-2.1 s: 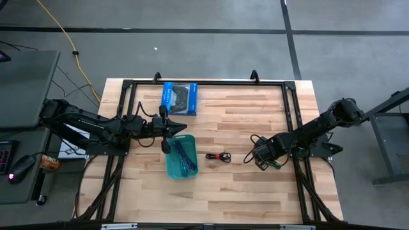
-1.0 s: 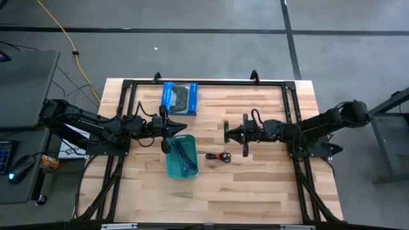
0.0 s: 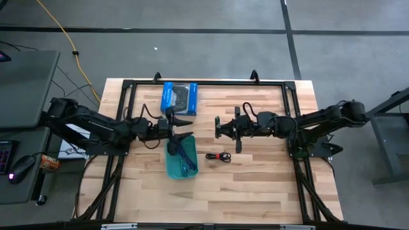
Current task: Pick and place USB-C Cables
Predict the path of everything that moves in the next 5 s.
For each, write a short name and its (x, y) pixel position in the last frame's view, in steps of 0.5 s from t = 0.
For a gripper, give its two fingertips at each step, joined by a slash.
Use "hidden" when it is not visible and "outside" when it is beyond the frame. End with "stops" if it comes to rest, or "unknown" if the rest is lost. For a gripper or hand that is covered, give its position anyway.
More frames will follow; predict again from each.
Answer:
green coiled cable: (217, 127) (212, 131) (207, 136) (206, 137) (204, 136) (190, 130) (183, 130) (182, 130) (182, 131) (181, 136) (180, 143)
robot's left gripper: (192, 124)/(193, 132) (207, 129)/(208, 141) (207, 131)/(208, 142) (207, 135)/(207, 136) (207, 135)/(207, 135) (192, 130)/(192, 130) (183, 130)/(183, 130) (184, 130)/(184, 130) (184, 130)/(184, 130) (183, 136)/(183, 136) (183, 151)/(183, 151)
robot's right gripper: (216, 130)/(216, 129) (206, 138)/(206, 138) (205, 140)/(205, 139) (205, 140)/(205, 139) (205, 143)/(205, 137) (217, 140)/(216, 129) (238, 130)/(238, 120) stops

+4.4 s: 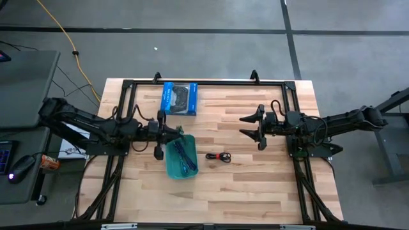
green coiled cable: (181, 134) (180, 142) (178, 149) (177, 157) (175, 156) (173, 156) (173, 155) (173, 155) hidden hidden (177, 158)
robot's left gripper: (183, 134)/(183, 134) (183, 148)/(183, 148) (187, 157)/(187, 157) (185, 156)/(185, 156) (183, 158)/(183, 158) (184, 157)/(183, 158) (185, 155)/(181, 160) (185, 154)/(181, 160) (186, 151)/(181, 157) (187, 137)/(185, 146) (185, 121)/(186, 131)

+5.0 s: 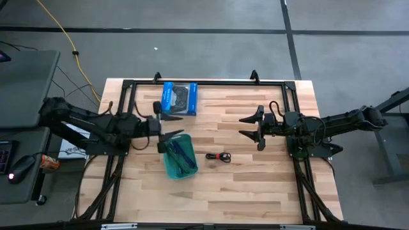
robot's right gripper: (239, 131)/(239, 121) (239, 131)/(239, 121) (239, 131)/(239, 121) (239, 131)/(239, 122) (239, 131)/(239, 122) (238, 132)/(238, 123) (223, 154)/(222, 146) (217, 169)/(216, 160) (217, 163)/(217, 154) stops

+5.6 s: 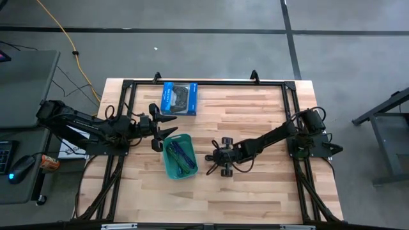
black cable with red strap: (218, 157) (226, 153) (232, 145) (227, 136) (223, 128) (223, 128) (223, 128) (222, 128) (222, 128) (209, 131) (201, 134)
robot's left gripper: (177, 119)/(178, 127) (177, 119)/(178, 128) (177, 119)/(178, 128) (177, 119)/(178, 128) (177, 119)/(178, 128) (177, 119)/(178, 128) (177, 119)/(178, 128) (177, 119)/(178, 128) (177, 119)/(178, 127) (190, 121)/(192, 130) (198, 128)/(198, 137)
robot's right gripper: (220, 160)/(220, 156) (227, 154)/(227, 152) (232, 148)/(232, 146) (222, 129)/(222, 127) (220, 130)/(220, 128) (220, 130)/(220, 127) (220, 130)/(220, 128) (220, 130)/(220, 128) (220, 130)/(220, 128) (206, 132)/(206, 130) (199, 137)/(199, 135)

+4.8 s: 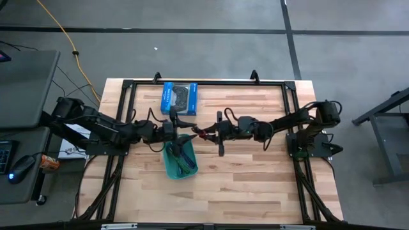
black cable with red strap: (201, 133) (202, 135) (202, 136) (203, 137) (203, 138) (202, 138) (198, 137) (188, 134) (185, 133) (183, 133) (181, 135)
robot's left gripper: (197, 126)/(198, 134) (200, 131)/(200, 140) (209, 134)/(209, 143) (209, 137)/(209, 137) (209, 137)/(209, 137) (209, 137)/(209, 137) (207, 135)/(207, 136) (194, 133)/(194, 133) (193, 130)/(193, 131) (184, 129)/(184, 129) (184, 128)/(184, 129)
robot's right gripper: (199, 136)/(199, 134) (199, 138)/(199, 136) (199, 139)/(199, 137) (199, 140)/(199, 138) (199, 141)/(199, 135) (200, 143)/(199, 132) (209, 144)/(208, 134) (217, 144)/(216, 133) (243, 135)/(243, 124) (248, 134)/(247, 123) (248, 134)/(247, 124)

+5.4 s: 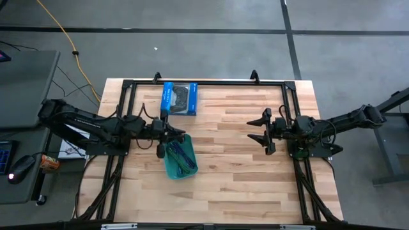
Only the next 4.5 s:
black cable with red strap: (179, 136) (180, 147) (181, 154) hidden hidden hidden hidden hidden hidden hidden
robot's left gripper: (185, 133)/(185, 134) (185, 152)/(184, 152) (187, 158)/(187, 159) (186, 160)/(186, 161) (186, 160)/(185, 161) (187, 160)/(186, 162) (187, 160)/(186, 162) (187, 158)/(186, 162) (187, 156)/(185, 164) (181, 154)/(179, 162)

